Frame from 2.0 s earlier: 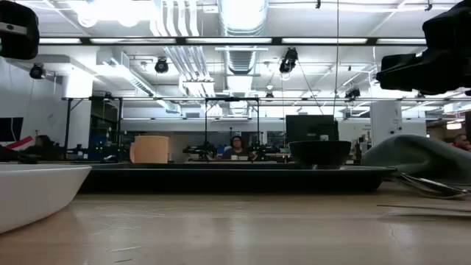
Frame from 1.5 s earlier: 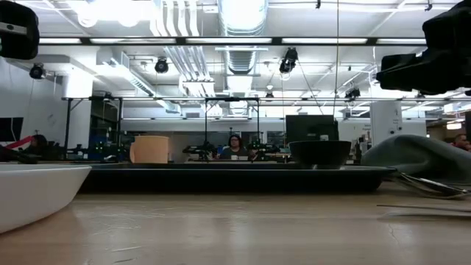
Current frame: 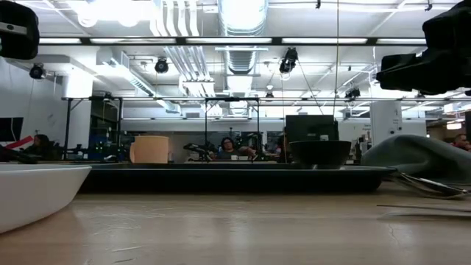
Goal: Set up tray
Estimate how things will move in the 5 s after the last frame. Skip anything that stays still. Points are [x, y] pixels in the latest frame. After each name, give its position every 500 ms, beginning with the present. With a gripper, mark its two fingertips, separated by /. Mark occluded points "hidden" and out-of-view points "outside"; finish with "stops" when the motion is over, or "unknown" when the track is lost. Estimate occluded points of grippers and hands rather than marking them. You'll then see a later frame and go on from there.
robot's left gripper: outside outside outside outside outside outside outside outside outside outside [98, 18]/[97, 14]

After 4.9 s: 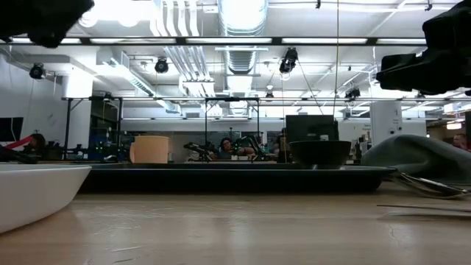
peach mug: [150, 151] [150, 151] [150, 151] [150, 151] [150, 151] [150, 151] [150, 151] [151, 151] [149, 149] [151, 143] [155, 136]
robot's left gripper: [96, 10]/[94, 6] [100, 18]/[100, 13] [144, 72]/[145, 68] [159, 121]/[161, 119] [156, 110]/[159, 110] [150, 126]/[153, 127] [149, 130]/[152, 131] [148, 136]/[151, 137] [150, 137]/[151, 137] [156, 125]/[156, 125] [164, 116]/[164, 116]

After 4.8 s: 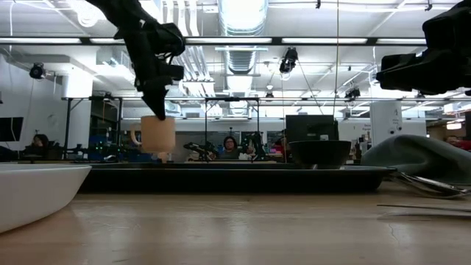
peach mug: [156, 135] [155, 139] [150, 144] [145, 148] stops
robot's left gripper: [162, 117]/[162, 117] [159, 122]/[159, 122] [147, 135]/[147, 135] [151, 132]/[151, 133] [150, 132]/[151, 133] [154, 126]/[154, 127] [161, 114]/[162, 114] [162, 99]/[160, 97] [125, 86]/[119, 84] [95, 91]/[85, 88] [92, 98]/[82, 95]

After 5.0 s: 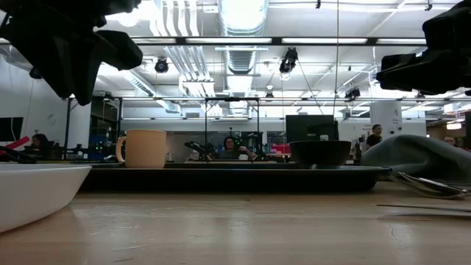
robot's left gripper: [92, 98]/[82, 95] [81, 96]/[69, 93] [30, 130]/[14, 127] outside outside outside outside outside outside outside outside

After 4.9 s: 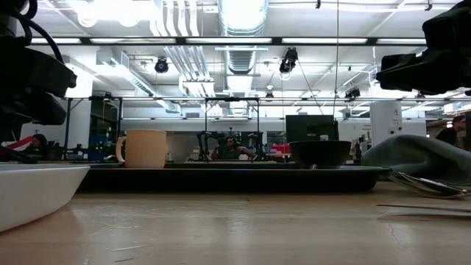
white plate: [33, 192] [19, 170] [53, 50] [92, 124] [123, 142] [139, 133] [152, 122] [155, 120] [147, 132] [141, 141] [138, 148]
robot's left gripper: outside outside [81, 86]/[81, 86] [129, 73]/[129, 73] [135, 93]/[135, 93] [138, 100]/[138, 100] [147, 71]/[147, 71] [140, 81]/[140, 81] [130, 99]/[130, 99] [126, 109]/[126, 109] [124, 116]/[124, 116]

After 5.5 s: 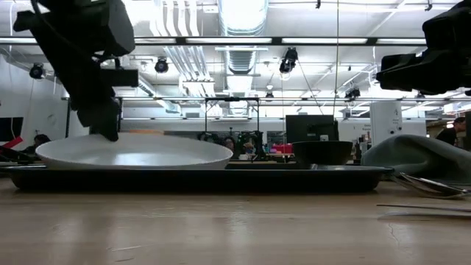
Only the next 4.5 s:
white plate: [134, 155] [127, 162] [132, 166] [137, 170] stops
robot's left gripper: [119, 135]/[119, 136] [115, 144]/[115, 145] [114, 144]/[116, 146] [118, 142]/[120, 145] [127, 128]/[126, 130] [135, 124]/[134, 123] [61, 82]/[38, 75] outside outside outside

